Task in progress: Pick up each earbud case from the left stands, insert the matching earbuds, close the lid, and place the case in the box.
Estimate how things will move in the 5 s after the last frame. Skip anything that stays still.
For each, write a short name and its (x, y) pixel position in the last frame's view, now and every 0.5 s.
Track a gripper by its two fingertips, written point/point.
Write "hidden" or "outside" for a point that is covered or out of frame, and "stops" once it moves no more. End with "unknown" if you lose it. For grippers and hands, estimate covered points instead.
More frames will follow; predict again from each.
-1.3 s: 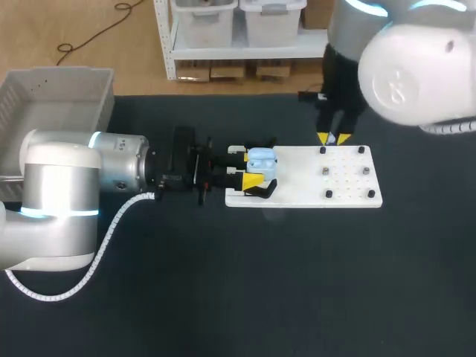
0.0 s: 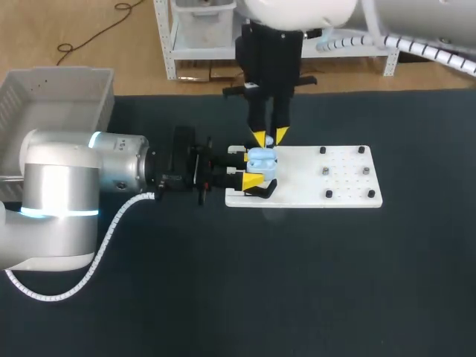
light blue earbud: (269, 141) (261, 141) (259, 149) (258, 155) (259, 158) (260, 159) (260, 159) (258, 160) (257, 162) stops
robot's right gripper: (265, 146)/(274, 144) (257, 145)/(266, 143) (255, 153)/(263, 150) (253, 158)/(261, 155) (255, 163)/(262, 160) (256, 162)/(264, 159) (256, 162)/(263, 159) (255, 160)/(262, 157) (254, 161)/(261, 158) (238, 155)/(274, 144) (266, 126)/(314, 128)

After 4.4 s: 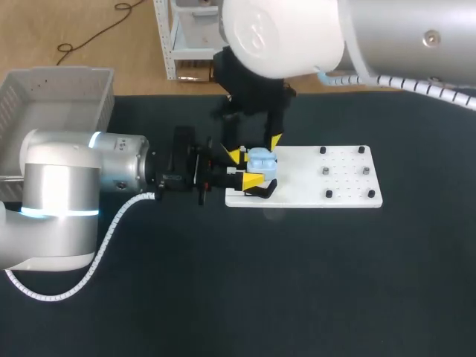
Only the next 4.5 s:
light blue earbud case: (262, 164) (262, 164) (262, 164) (262, 166) (262, 168) (259, 164) (210, 125) (131, 92) (47, 86) (18, 91)
robot's left gripper: (263, 166)/(263, 176) (263, 166)/(263, 176) (263, 166)/(263, 176) (263, 166)/(263, 176) (263, 166)/(263, 176) (262, 165)/(262, 175) (215, 125)/(216, 136) (130, 80)/(134, 90) (30, 93)/(37, 100) (10, 94)/(18, 99)
robot's right gripper: (239, 161)/(267, 150) (261, 127)/(310, 127) (270, 136)/(316, 140) (269, 152)/(314, 155) (270, 157)/(315, 160) (282, 128)/(329, 131) (303, 129)/(350, 134) stops

